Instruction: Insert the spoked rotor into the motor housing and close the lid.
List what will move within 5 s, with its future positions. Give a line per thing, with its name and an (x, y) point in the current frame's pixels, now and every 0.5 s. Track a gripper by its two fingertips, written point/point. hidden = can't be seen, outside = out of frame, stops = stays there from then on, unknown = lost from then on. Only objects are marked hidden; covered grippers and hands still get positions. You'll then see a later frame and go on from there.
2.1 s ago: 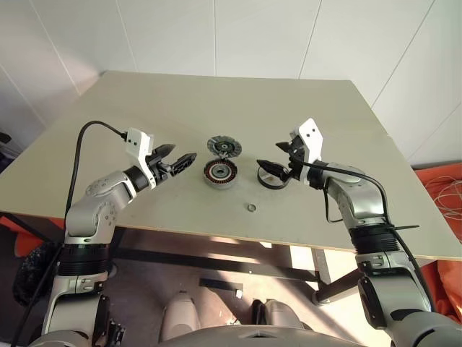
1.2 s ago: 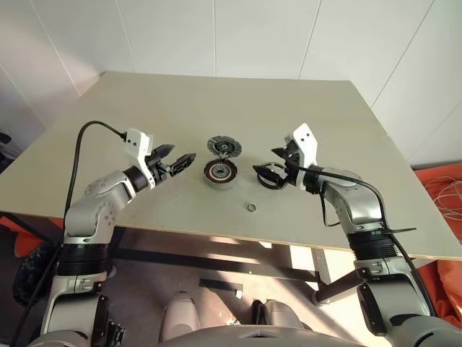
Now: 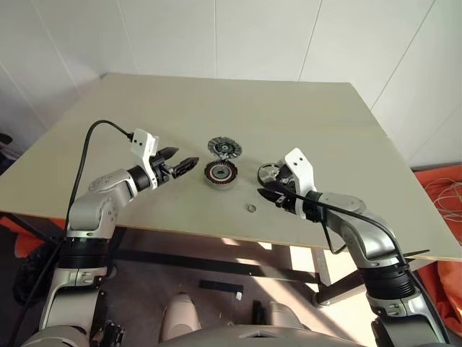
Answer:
small metal ring: (251, 208) hidden hidden hidden hidden (251, 208) (251, 208) (251, 208) (251, 207) (246, 199) (227, 180)
left gripper: (179, 149)/(199, 158) (176, 150)/(196, 160) (172, 150)/(192, 160) (171, 149)/(191, 159) (171, 149)/(191, 159) (170, 148)/(190, 158) (167, 147)/(188, 157) (166, 146)/(187, 157) (164, 145)/(185, 156) (164, 145)/(185, 156) (163, 148)/(184, 159)
right gripper: (264, 184)/(257, 189) (252, 197)/(245, 204) (245, 202)/(238, 208) (247, 201)/(240, 207) (250, 200)/(241, 208) (251, 199)/(239, 211) (252, 198)/(239, 213) (249, 200)/(241, 210) (248, 201)/(242, 208) (244, 194)/(239, 201) (227, 176)/(222, 182)

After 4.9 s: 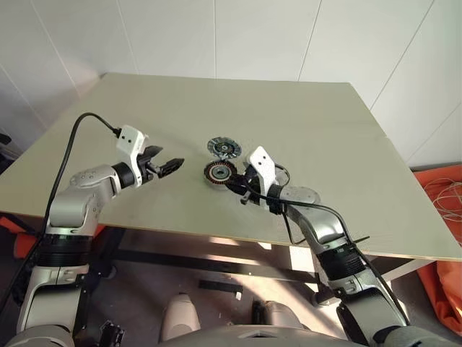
small metal ring: (230, 181) (219, 173) (216, 171) (216, 170) (213, 171) (214, 171) (215, 171) hidden (215, 171) stops
left gripper: (163, 148)/(184, 159) (161, 149)/(182, 158) (158, 155)/(179, 164) (155, 160)/(176, 169) stops
right gripper: (230, 177)/(224, 183) (219, 170)/(214, 176) (216, 167)/(212, 173) (216, 166)/(212, 172) (213, 167)/(209, 172) (214, 167)/(209, 172) (215, 158)/(203, 174) (217, 159)/(208, 171) (216, 160)/(212, 166) (214, 166)/(209, 171) (216, 154)/(211, 159)

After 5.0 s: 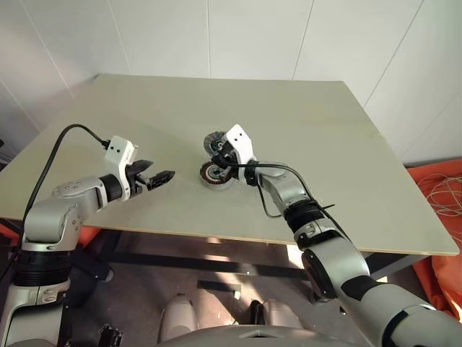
spoked rotor: (269, 176) (269, 176) (269, 176) (271, 176) (273, 175) (270, 177) (267, 177) (265, 175) (264, 171) (265, 176) (246, 163)
left gripper: (154, 162)/(175, 172) (154, 161)/(175, 171) (160, 161)/(181, 169) (164, 163)/(185, 171) (164, 163)/(184, 172) (162, 165)/(182, 173) stops
right gripper: (216, 154)/(211, 159) (224, 150)/(219, 155) (268, 152)/(258, 162) (292, 150)/(276, 168) (303, 171)/(287, 173) (279, 178)/(272, 180) (271, 178)/(264, 174) (261, 177)/(254, 171) (265, 175)/(261, 169) (266, 178)/(261, 172) (249, 166)/(244, 160)

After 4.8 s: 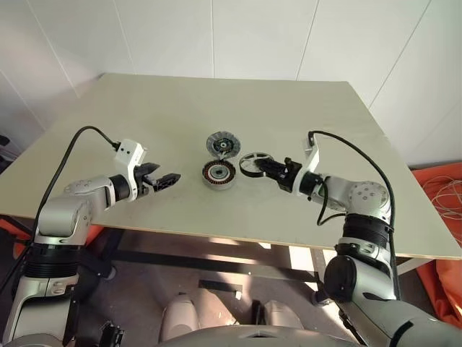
spoked rotor: (256, 165) (230, 161) (220, 162) (217, 162) (218, 164) (217, 166) stops
right gripper: (259, 168)/(254, 162) (233, 164)/(228, 158) (222, 165)/(217, 159) (219, 165)/(213, 159) (219, 166)/(213, 160) (219, 168)/(213, 161) (222, 168)/(214, 156) (225, 169)/(215, 151) (225, 159)/(216, 146) (217, 153)/(211, 148) (204, 165)/(198, 160)

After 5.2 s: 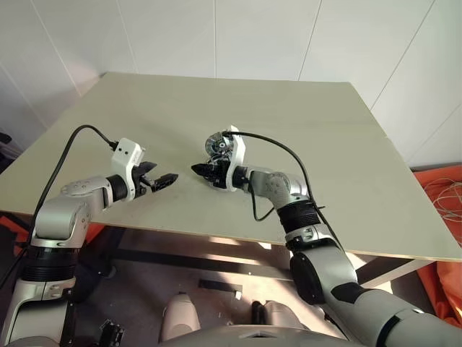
right gripper: (198, 171)/(191, 167) (211, 167)/(206, 162) (222, 164)/(217, 159) (224, 168)/(219, 163) (219, 172)/(214, 169) (222, 171)/(217, 167) (224, 167)/(219, 165) (237, 154)/(234, 162) (235, 156)/(233, 187) (233, 163)/(232, 197) (232, 163)/(232, 196)

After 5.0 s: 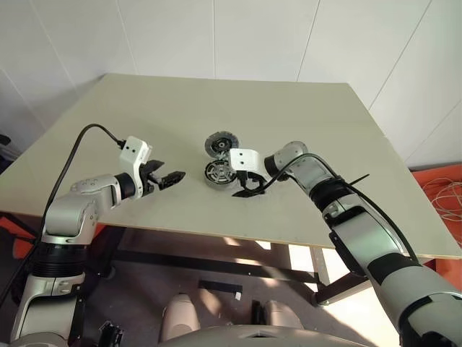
spoked rotor: (221, 172) (221, 172) (219, 172) (218, 173) (222, 172) (221, 172) (219, 171) (219, 180) (215, 180) (214, 178) (212, 178)
round motor housing: (221, 175) (221, 175) (219, 175) (219, 175) (223, 175) (221, 174) (219, 174) (219, 182) (216, 182) stops
round gray motor lid: (222, 145) (222, 145) (220, 145) (224, 147) (237, 149) (234, 147) (232, 148) (238, 155) hidden hidden (238, 158)
right gripper: (232, 163)/(232, 196) (232, 166)/(233, 200) (235, 164)/(235, 203) (234, 161)/(233, 201) (228, 166)/(229, 196) (223, 165)/(225, 192) (222, 165)/(223, 189) (212, 165)/(218, 196) (205, 170)/(207, 192) (203, 171)/(201, 189) (196, 178)/(188, 194)

